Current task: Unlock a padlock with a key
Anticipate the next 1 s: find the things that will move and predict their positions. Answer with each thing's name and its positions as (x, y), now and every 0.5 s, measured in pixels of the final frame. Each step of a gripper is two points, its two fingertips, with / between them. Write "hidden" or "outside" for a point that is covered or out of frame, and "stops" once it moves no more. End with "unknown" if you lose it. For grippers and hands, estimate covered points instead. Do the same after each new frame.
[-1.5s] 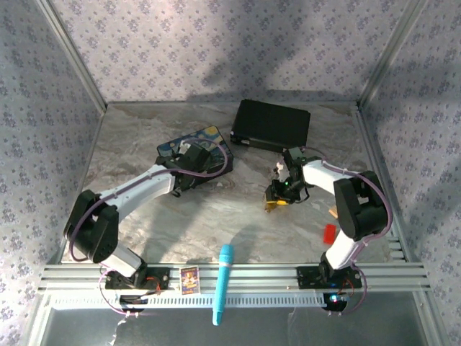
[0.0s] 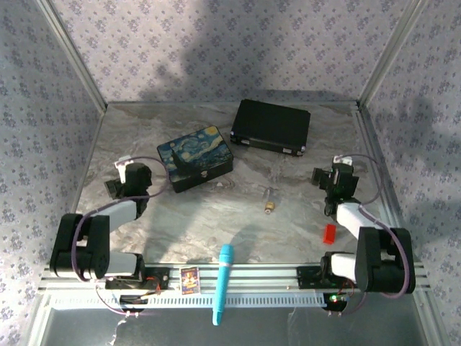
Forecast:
robot's left gripper: (105, 182)/(129, 171) (113, 171)/(137, 162) (121, 168)/(146, 162)
robot's right gripper: (324, 169)/(349, 175) (311, 166)/(336, 169) (311, 164)/(335, 166)

